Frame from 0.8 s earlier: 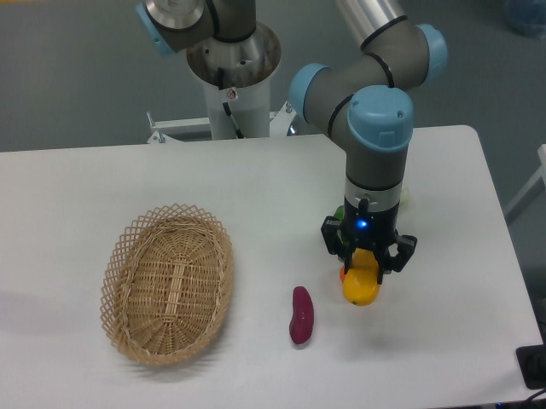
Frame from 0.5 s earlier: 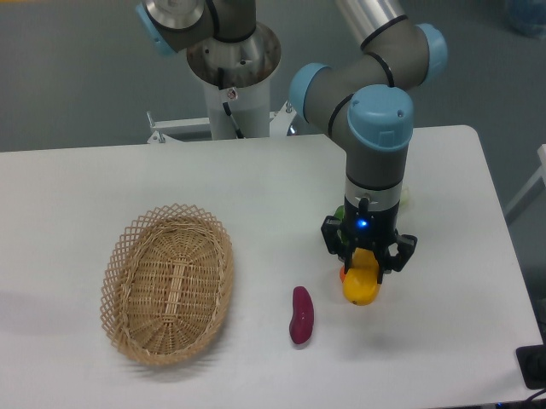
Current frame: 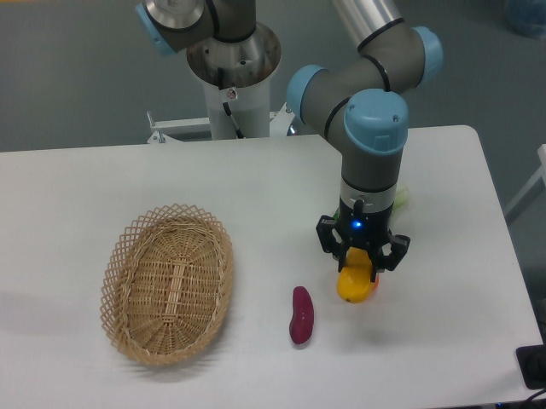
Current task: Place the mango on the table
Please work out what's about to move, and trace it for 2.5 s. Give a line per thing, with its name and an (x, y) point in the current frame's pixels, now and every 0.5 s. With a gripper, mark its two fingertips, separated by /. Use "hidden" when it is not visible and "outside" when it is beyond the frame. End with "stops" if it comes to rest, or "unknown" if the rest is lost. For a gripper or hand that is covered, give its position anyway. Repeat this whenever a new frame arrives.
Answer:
yellow mango: (356, 275) (348, 279) (332, 278) (303, 262) (284, 251) (283, 251)
gripper: (371, 277)/(342, 269) (358, 273)/(330, 264) (355, 291)/(327, 284) (312, 255)/(288, 247) (295, 250)/(271, 241) (306, 254)/(265, 238)

